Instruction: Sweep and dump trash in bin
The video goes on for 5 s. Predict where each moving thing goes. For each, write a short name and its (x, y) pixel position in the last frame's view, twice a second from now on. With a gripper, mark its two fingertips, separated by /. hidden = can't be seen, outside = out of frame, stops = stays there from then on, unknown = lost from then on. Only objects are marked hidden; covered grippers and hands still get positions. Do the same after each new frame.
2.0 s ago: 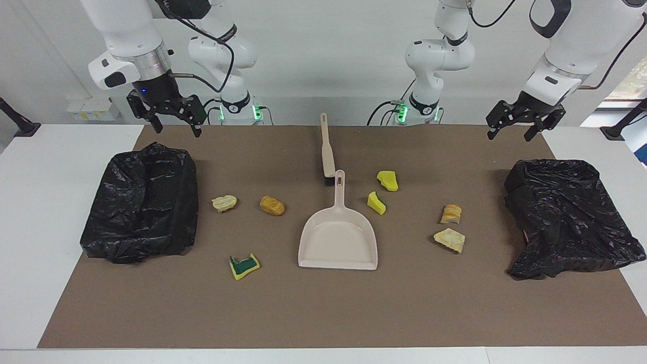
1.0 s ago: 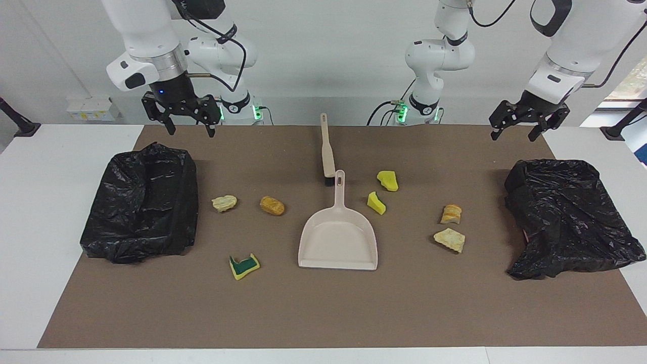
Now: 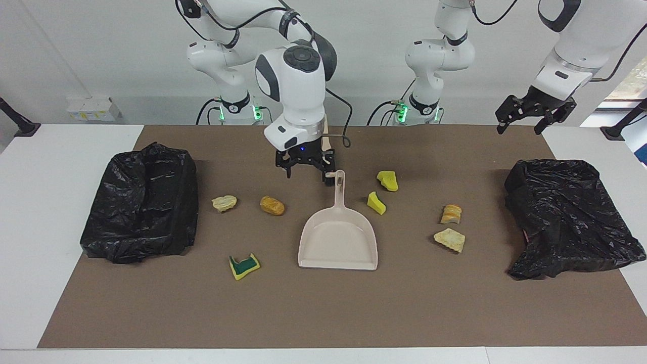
beige dustpan: (338, 234) (338, 234) (338, 234) (338, 234) (344, 234) (336, 232) (320, 225) (316, 223) (323, 223) (328, 221) (329, 220)
beige hand brush: (328, 153) (328, 153) (328, 153) (328, 153) (328, 153) (328, 153) (328, 153) (328, 153) (328, 153) (328, 153) (349, 157)
robot's left gripper: (502, 131)/(537, 131) (502, 131)/(536, 131) (502, 131)/(536, 131) (502, 131)/(536, 131) (498, 132)/(532, 133) (449, 152)/(480, 155) (388, 150)/(416, 153) (326, 141)/(351, 143) (312, 137)/(335, 139) (322, 141)/(328, 141) (342, 142)/(349, 142)
robot's right gripper: (289, 176)/(321, 179) (326, 185)/(353, 187) (324, 193)/(349, 195) (328, 192)/(345, 193) (332, 192)/(342, 192) (303, 194)/(311, 189) (268, 210)/(272, 202) (266, 223)/(267, 214) (280, 224)/(280, 216) (285, 222)/(285, 214) (286, 220)/(286, 212)

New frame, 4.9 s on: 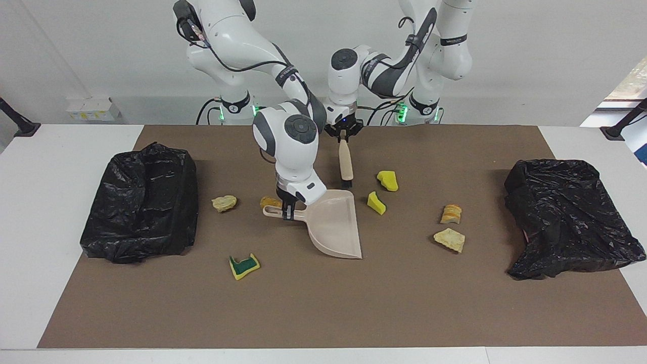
beige hand brush: (345, 156) (387, 168) (434, 182) (473, 193) (455, 207) (410, 206) (368, 199) (359, 193) (378, 170) (381, 150) (368, 154)
yellow sponge wedge: (376, 203) (392, 211) (411, 211) (411, 211) (405, 209) (381, 201) (361, 191) (362, 189) (363, 189) (362, 187) (357, 189)
golden croissant piece: (451, 213) (451, 213) (451, 213) (451, 213) (439, 212) (393, 211) (362, 210) (350, 205) (349, 203) (346, 198) (342, 198)
large pale bread wedge: (450, 240) (450, 240) (450, 240) (450, 240) (438, 239) (395, 237) (361, 231) (344, 233) (340, 232) (340, 228) (339, 226)
robot's left gripper: (339, 142)/(345, 142) (378, 150)/(385, 149) (422, 167)/(430, 165) (463, 176)/(470, 174) (448, 195)/(455, 194) (400, 191)/(407, 191) (359, 181)/(366, 181) (344, 175)/(351, 175) (364, 160)/(369, 156) (366, 137)/(370, 132) (352, 146)/(356, 142)

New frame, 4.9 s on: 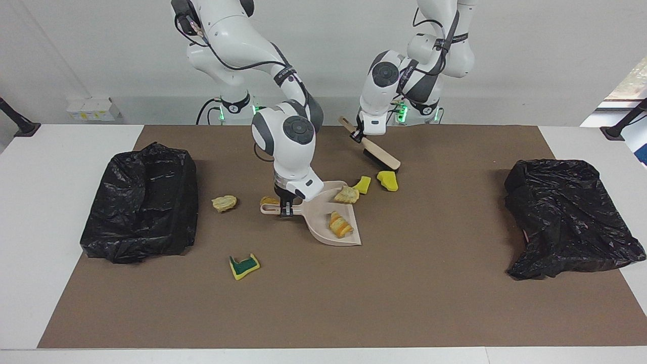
beige dustpan: (327, 212) (327, 212) (326, 213) (322, 213) (301, 211) (249, 204) (173, 189) (130, 178) (105, 171) (106, 167) (103, 161)
beige hand brush: (373, 149) (354, 170) (343, 182) (347, 172) (353, 159) (349, 152) (343, 148) stops
yellow sponge piece: (387, 180) (369, 208) (354, 224) (346, 223) (323, 222) (267, 215) (185, 198) (146, 188) (132, 184) (156, 179) (168, 178)
yellow sponge wedge: (362, 185) (344, 199) (332, 208) (329, 208) (309, 205) (256, 196) (180, 178) (143, 169) (126, 164) (140, 161) (152, 159)
golden croissant piece: (346, 195) (330, 208) (320, 216) (317, 217) (295, 215) (241, 208) (162, 191) (121, 181) (107, 175) (136, 174) (149, 173)
large pale bread wedge: (340, 225) (338, 228) (333, 230) (326, 232) (303, 231) (246, 226) (165, 209) (126, 198) (111, 191) (132, 188) (147, 187)
robot's left gripper: (357, 142)/(361, 138) (339, 158)/(344, 155) (333, 171)/(339, 171) (340, 157)/(347, 157) (353, 142)/(360, 142) (343, 137)/(350, 137) (336, 134)/(342, 134) (337, 144)/(356, 141) (358, 164)/(382, 157) (404, 183)/(431, 178) (458, 168)/(490, 170)
robot's right gripper: (283, 216)/(283, 208) (284, 216)/(283, 208) (283, 216)/(282, 208) (279, 216)/(279, 207) (262, 213)/(264, 205) (196, 204)/(200, 195) (113, 182)/(119, 174) (61, 162)/(67, 154) (40, 159)/(44, 150) (52, 159)/(51, 149) (49, 148)/(47, 137)

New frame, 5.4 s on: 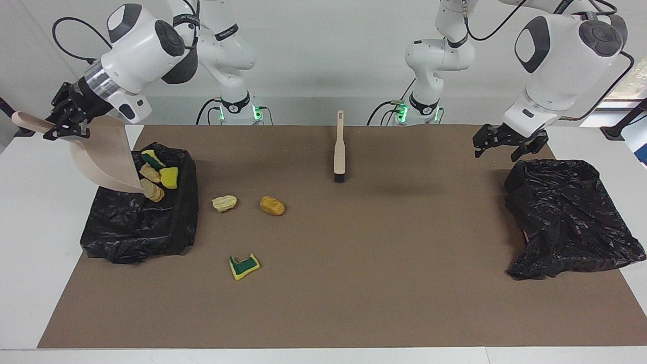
beige dustpan: (101, 155) (165, 174) (236, 199) (300, 246) (334, 265) (348, 263) (354, 262) stops
robot's left gripper: (480, 155)/(513, 158) (492, 140)/(526, 143) (504, 133)/(538, 134) (504, 133)/(538, 135) (501, 134)/(535, 136) (489, 135)/(524, 138) (477, 142)/(513, 146) (459, 164)/(495, 170) (419, 200)/(453, 205) (370, 217)/(400, 221) (340, 210)/(370, 214)
robot's right gripper: (48, 137)/(46, 126) (95, 149)/(96, 139) (181, 171)/(186, 164) (268, 197)/(278, 193) (327, 215)/(337, 215) (348, 210)/(358, 210) (342, 216)/(358, 216) (326, 206)/(356, 207) (314, 153)/(344, 154) (315, 128)/(341, 129) (324, 130)/(346, 131)

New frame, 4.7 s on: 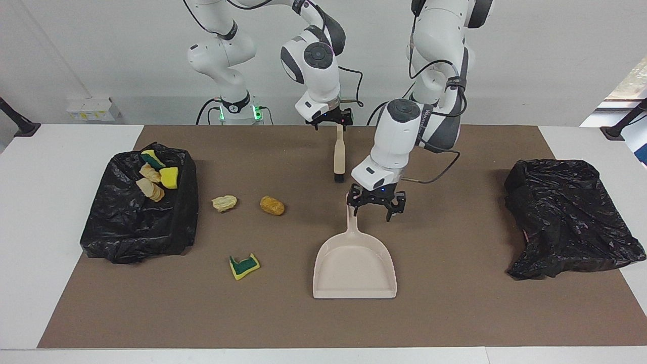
beige dustpan: (354, 262) (354, 262) (354, 262) (356, 260) (371, 255) (386, 235) (374, 219) (356, 203) (341, 197) stops
beige hand brush: (340, 151) (340, 151) (340, 151) (334, 152) (296, 155) (232, 168) (219, 180) (237, 191) (285, 195) (305, 191) (296, 197)
small pale bread piece: (224, 203) (224, 203) (224, 203) (224, 203) (224, 203) (224, 203) (225, 202) (247, 198) (299, 200) (321, 195) (332, 195)
brown bread roll: (272, 205) (272, 205) (272, 205) (272, 205) (272, 205) (272, 205) (272, 205) (275, 207) (303, 216) (326, 216) (339, 217)
robot's left gripper: (357, 215)/(387, 219) (339, 211)/(368, 215) (341, 215)/(361, 217) (352, 215)/(362, 216) (375, 208)/(385, 211) (411, 194)/(420, 200) (416, 189)/(421, 197) (391, 183)/(394, 190) (376, 180)/(379, 187) stops
robot's right gripper: (318, 129)/(343, 129) (328, 130)/(348, 131) (333, 130)/(346, 131) (337, 134)/(344, 134) (294, 134)/(301, 135) (236, 143)/(244, 145) (216, 161)/(223, 163) (240, 168)/(247, 169) (287, 170)/(294, 170) (312, 164)/(319, 164) (290, 169)/(298, 169)

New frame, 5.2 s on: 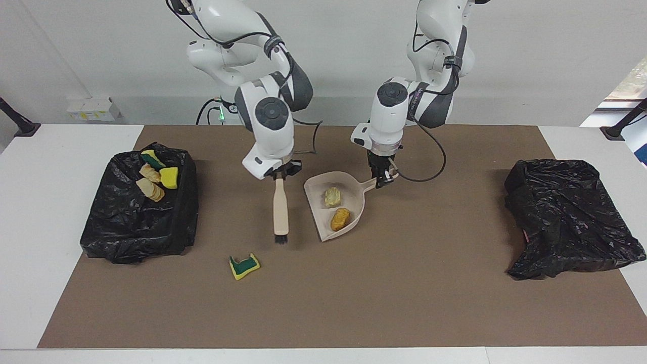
beige dustpan: (339, 201) (339, 204) (339, 205) (340, 204) (342, 201) (346, 202) (370, 204) (417, 200) (474, 183) (520, 175) (564, 173)
beige hand brush: (280, 204) (224, 236) (220, 254) (257, 237) (307, 201) (310, 183) (313, 169) (329, 159) (340, 150) stops
small pale bread piece: (333, 197) (333, 200) (334, 202) (335, 200) (338, 195) (345, 195) (369, 198) (417, 194) (474, 179) (519, 171) (562, 169)
brown bread roll: (341, 218) (344, 221) (345, 223) (346, 222) (348, 218) (352, 220) (374, 225) (422, 222) (479, 205) (524, 196) (568, 194)
green and yellow sponge: (244, 266) (244, 266) (249, 264) (278, 245) (328, 208) (338, 205) (360, 208) (407, 204) (463, 186) (507, 178) (550, 177)
robot's left gripper: (375, 181)/(378, 187) (374, 180)/(378, 187) (373, 180)/(378, 186) (373, 179)/(378, 185) (373, 175)/(378, 181) (375, 177)/(379, 183) (406, 188)/(410, 196) (464, 184)/(469, 193) (527, 172)/(531, 181) (575, 160)/(580, 169) (625, 154)/(630, 162)
robot's right gripper: (269, 181)/(277, 181) (209, 210)/(218, 209) (197, 233)/(206, 231) (244, 212)/(251, 208) (292, 172)/(299, 169) (294, 154)/(302, 152) (299, 149)/(307, 148) (328, 130)/(335, 130) (335, 126)/(342, 126) (334, 131)/(340, 130) (327, 136)/(347, 135)

